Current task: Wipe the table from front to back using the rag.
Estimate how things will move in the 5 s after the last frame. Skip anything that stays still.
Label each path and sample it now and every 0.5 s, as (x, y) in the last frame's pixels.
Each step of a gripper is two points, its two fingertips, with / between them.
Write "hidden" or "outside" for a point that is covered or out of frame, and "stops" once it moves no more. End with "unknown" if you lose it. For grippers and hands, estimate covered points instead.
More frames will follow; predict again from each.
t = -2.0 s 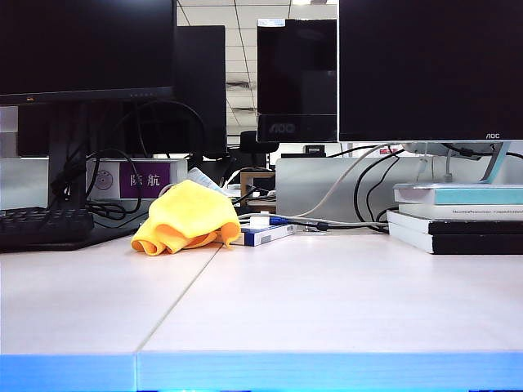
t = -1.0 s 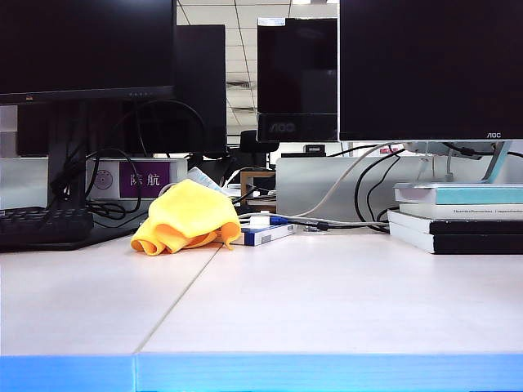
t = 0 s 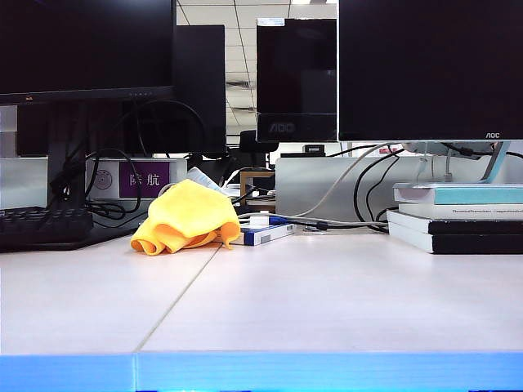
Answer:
yellow rag: (187, 218) (187, 218) (187, 218) (186, 221) (183, 229) (184, 231) (177, 233) (174, 233) (175, 235) (171, 231) (171, 235)
robot's left gripper: (51, 5)/(55, 5) (140, 104)/(143, 104) (155, 164)/(181, 165) (176, 201)/(212, 200) (195, 222)/(215, 222) (203, 233)/(207, 233) (196, 238)/(199, 239) (194, 234)/(197, 235) (193, 241)/(197, 241) (190, 237)/(194, 237) (191, 244)/(195, 244)

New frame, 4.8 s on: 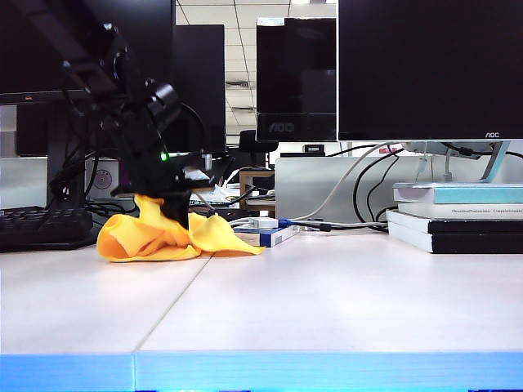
yellow rag: (169, 234) (175, 238) (180, 242) (166, 243) (134, 246) (97, 256) (74, 272) (62, 292) (61, 298) (70, 290) (86, 275)
robot's left gripper: (190, 236)/(194, 236) (198, 253)/(201, 253) (208, 258)/(212, 258) (191, 263)/(195, 263) (160, 273)/(164, 273) (136, 288)/(141, 288) (106, 303)/(110, 303) (72, 327)/(77, 328) (72, 334)/(77, 334) (112, 312)/(117, 313) (110, 273)/(164, 279)

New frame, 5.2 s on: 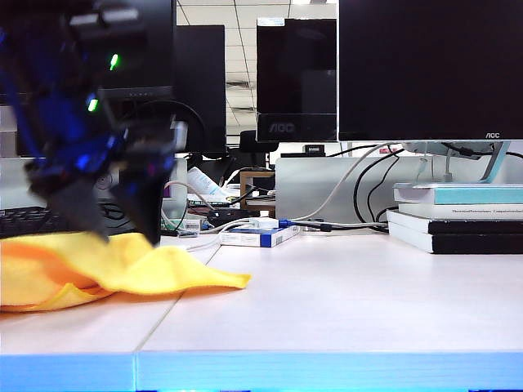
yellow rag: (92, 269) (134, 239) (118, 230) (125, 218) (130, 217) (132, 219) (137, 233) (138, 242) stops
robot's left gripper: (121, 246)/(172, 250) (158, 160)/(170, 159) (137, 144)/(164, 139) (146, 119)/(149, 118) (148, 117)/(152, 116) (156, 111)/(159, 109) (163, 81)/(167, 79) (151, 77)/(155, 76) (137, 44)/(141, 43) outside outside
robot's right gripper: outside outside (304, 29)/(305, 30) (226, 75)/(249, 97) (157, 122)/(183, 139) (157, 141)/(171, 147) (168, 163)/(170, 164) (151, 122)/(189, 139) (198, 16)/(201, 18) outside outside

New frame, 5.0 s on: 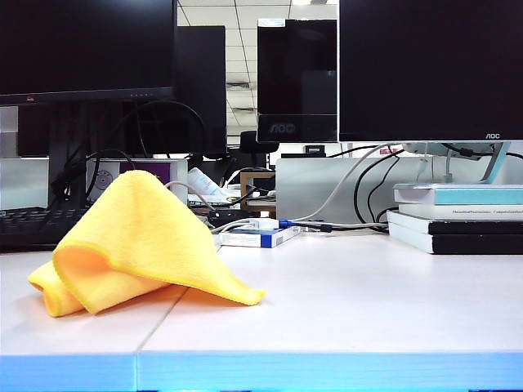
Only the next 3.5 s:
robot's right gripper: outside (519, 148)/(521, 148) outside outside outside outside outside outside

